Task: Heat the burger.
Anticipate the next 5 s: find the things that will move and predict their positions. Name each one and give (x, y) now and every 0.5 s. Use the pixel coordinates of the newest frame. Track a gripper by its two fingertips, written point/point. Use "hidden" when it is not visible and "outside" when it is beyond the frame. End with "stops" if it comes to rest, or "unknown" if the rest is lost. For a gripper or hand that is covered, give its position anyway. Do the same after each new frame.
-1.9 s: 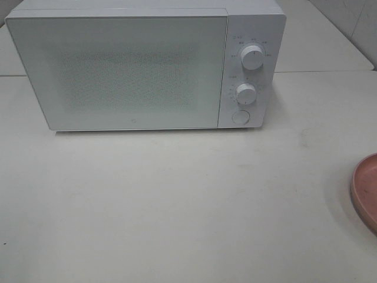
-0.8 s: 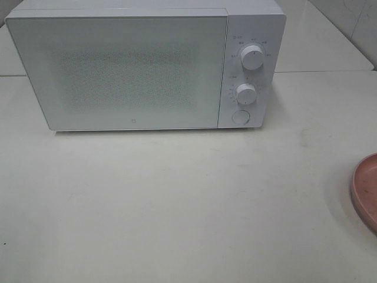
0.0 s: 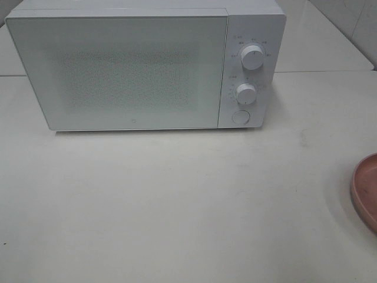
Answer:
black robot gripper: outside outside outside (323, 81)/(369, 81) (280, 108)/(345, 110) (254, 122)/(328, 131) (257, 113)/(315, 144) (263, 111)/(285, 157) (264, 122)/(268, 160) (262, 130)/(265, 157) (259, 135)/(262, 150)

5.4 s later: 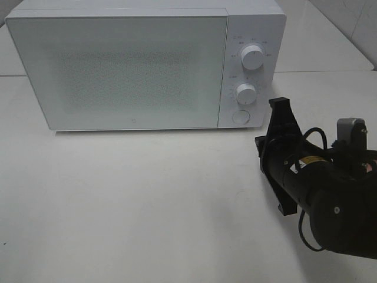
white microwave door: (124, 72) (124, 72) (124, 72) (124, 72) (124, 72) (124, 72) (119, 84) (104, 107) (76, 126) (70, 130) (70, 130)
black robot gripper: (257, 139)/(259, 145) (248, 127)/(249, 132) (240, 119)/(241, 123) (237, 116)/(238, 119) (238, 116)/(239, 119) (240, 116)/(241, 119) (239, 115)/(240, 119) (238, 115)/(239, 119) (237, 115)/(238, 119) (240, 119)/(241, 123) (239, 125)/(241, 129)

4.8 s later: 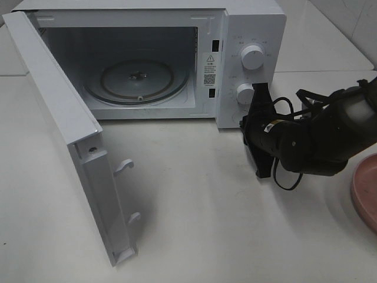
black robot gripper: (242, 122)/(243, 126) (235, 129)/(237, 133) (241, 154)/(246, 155) (261, 181)/(273, 181) (293, 197)/(315, 195) (342, 199)/(364, 193) (349, 204)/(373, 197) (343, 210)/(367, 201) (339, 215)/(362, 204) (346, 215)/(363, 206) (353, 215)/(364, 207)

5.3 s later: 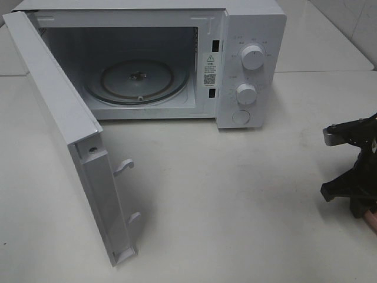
pink plate: (376, 198) hidden hidden hidden (373, 167) (348, 161) (312, 157) (276, 155) (233, 155) (214, 143) (206, 137)
burger: hidden hidden hidden hidden hidden (362, 127) (316, 122) (269, 121) (216, 121) (197, 109) (187, 107)
black robot gripper: (357, 215)/(365, 208) (362, 207)/(369, 200) (368, 199)/(374, 192) (372, 190)/(376, 182) (365, 179)/(370, 170) (340, 169)/(345, 158) (321, 150)/(327, 134) (290, 149)/(293, 134) (253, 148)/(253, 134) (239, 131)/(239, 117) (231, 124)/(233, 112)

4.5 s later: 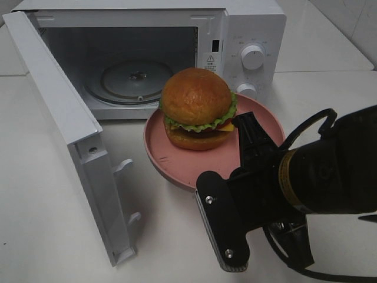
pink plate: (214, 143) (206, 137) (193, 139) (178, 139) (159, 122) (152, 106) (142, 94) (139, 87) (138, 81) stops
burger: (197, 109) (187, 107) (174, 112) (159, 115) (143, 99) (137, 86) (130, 73) (128, 65) (129, 60) (132, 59) (133, 59)
black robot gripper: (239, 131)/(239, 117) (231, 124)/(233, 112) (217, 122)/(218, 110) (201, 119)/(201, 108) (181, 101)/(181, 90) (171, 85)/(171, 75) (160, 72)/(160, 62) (153, 66)/(153, 57) (150, 62)/(150, 53) (149, 73)/(149, 47) (151, 88)/(151, 50)

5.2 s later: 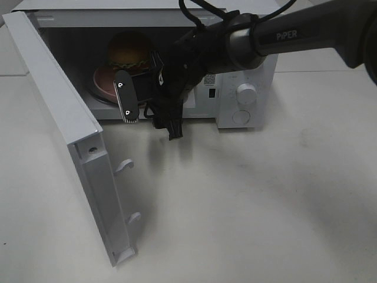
black robot gripper: (153, 93)/(154, 54) (166, 100)/(168, 52) (180, 106)/(182, 50) (195, 121)/(201, 62) (211, 136)/(219, 75) (253, 153)/(268, 89) outside outside outside outside outside

